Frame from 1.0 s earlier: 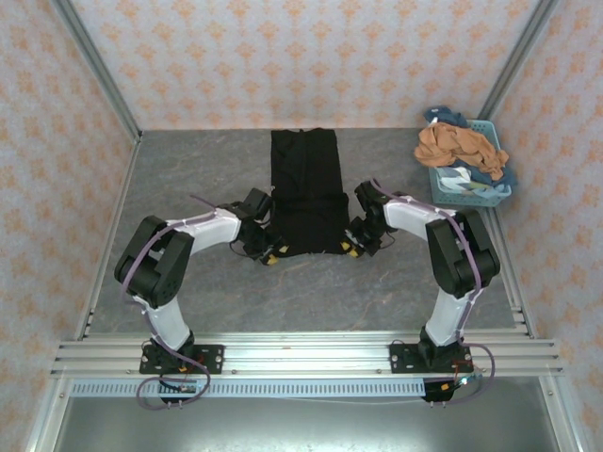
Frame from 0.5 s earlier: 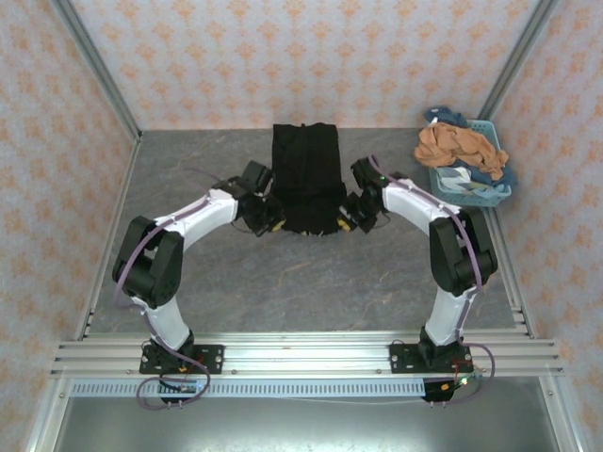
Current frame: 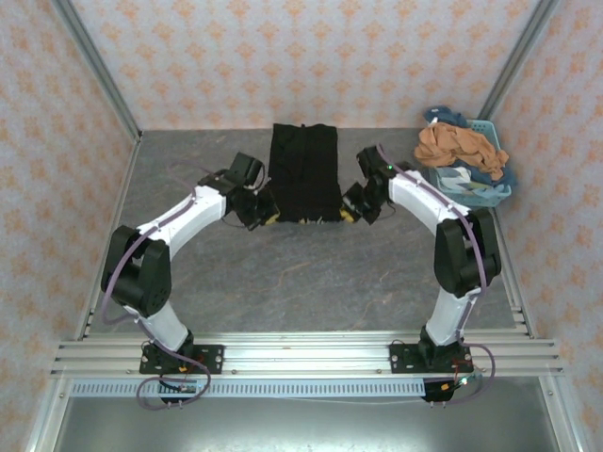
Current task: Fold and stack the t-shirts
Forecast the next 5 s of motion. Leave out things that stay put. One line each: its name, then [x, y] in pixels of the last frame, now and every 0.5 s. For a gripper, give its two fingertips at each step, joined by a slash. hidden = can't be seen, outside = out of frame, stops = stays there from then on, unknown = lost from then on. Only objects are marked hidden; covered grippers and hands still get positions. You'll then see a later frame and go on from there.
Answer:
black floral t-shirt: [305, 175] [306, 196] [307, 216] [308, 231] [307, 222] [305, 215] [304, 212] [304, 212] [304, 212] [280, 188] [215, 164]
robot's left gripper: [275, 216]/[275, 216] [272, 288]/[273, 287] [275, 285]/[275, 284] [272, 241]/[272, 241] [275, 201]/[275, 200] [269, 185]/[278, 176] [258, 204]/[270, 189] [302, 255]/[311, 235] [308, 246]/[310, 234] [278, 216]/[278, 211] [210, 188]/[210, 184]
robot's right gripper: [346, 215]/[346, 216] [351, 280]/[351, 280] [356, 283]/[356, 283] [356, 239]/[356, 239] [345, 197]/[346, 197] [333, 175]/[341, 183] [351, 183]/[364, 194] [360, 221]/[372, 237] stops

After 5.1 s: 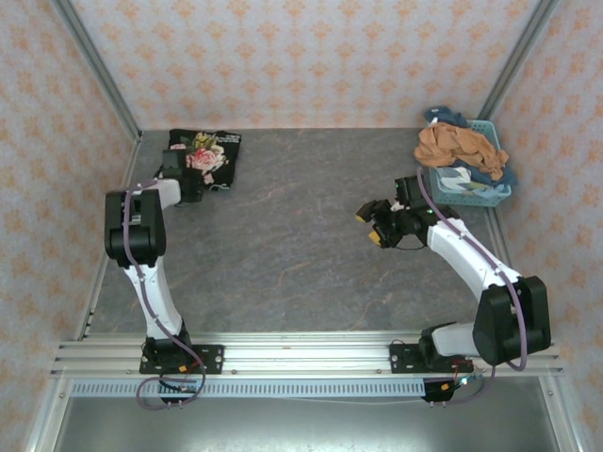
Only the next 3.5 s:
robot's left gripper: [199, 186]/[200, 182] [196, 179]/[196, 175] [199, 181]/[201, 164] [152, 164]/[171, 133] [128, 219]/[159, 193] [155, 226]/[188, 214] [171, 224]/[203, 216] [174, 213]/[207, 207]
robot's right gripper: [359, 218]/[370, 234] [356, 213]/[367, 229] [358, 202]/[370, 219] [373, 147]/[389, 173] [415, 165]/[446, 188] [415, 212]/[448, 223] [420, 213]/[450, 225] [413, 205]/[445, 215]

